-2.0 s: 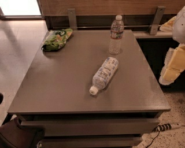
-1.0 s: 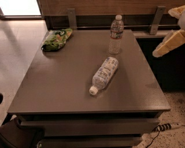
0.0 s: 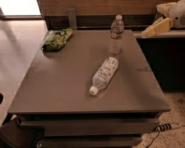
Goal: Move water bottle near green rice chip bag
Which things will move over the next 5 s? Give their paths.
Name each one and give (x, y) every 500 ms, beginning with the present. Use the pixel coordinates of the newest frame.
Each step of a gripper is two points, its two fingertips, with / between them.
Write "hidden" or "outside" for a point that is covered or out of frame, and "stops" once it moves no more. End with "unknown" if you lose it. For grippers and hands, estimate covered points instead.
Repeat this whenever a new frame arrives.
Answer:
clear water bottle with red-edged label: (116, 36) (116, 36) (116, 36) (116, 36) (116, 36) (116, 36) (116, 36) (116, 36) (114, 36) (114, 30) (110, 20)
robot gripper with yellow fingers: (143, 35)/(158, 8) (136, 34)/(151, 10) (127, 33)/(143, 9) (123, 33)/(138, 10) (119, 34)/(132, 13) (113, 33)/(125, 15) (110, 29)/(117, 18) (110, 28)/(115, 19) (110, 27)/(114, 20) (109, 22)/(114, 13) (103, 11)/(108, 5)

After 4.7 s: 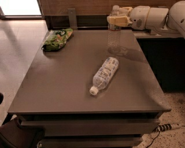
clear water bottle with red-edged label: (114, 28) (107, 16) (95, 9) (83, 12) (76, 18) (75, 22) (76, 28) (76, 29) (75, 29) (77, 39) (81, 72)
robot gripper with yellow fingers: (108, 20)/(114, 11) (100, 6)/(105, 3) (86, 0)/(92, 0) (74, 2)/(80, 0) (67, 9)/(73, 1) (67, 15)/(72, 6) (67, 21)/(73, 12) (67, 22)/(73, 13) (67, 22)/(72, 14) (66, 24)/(74, 12) (65, 32)/(79, 9)

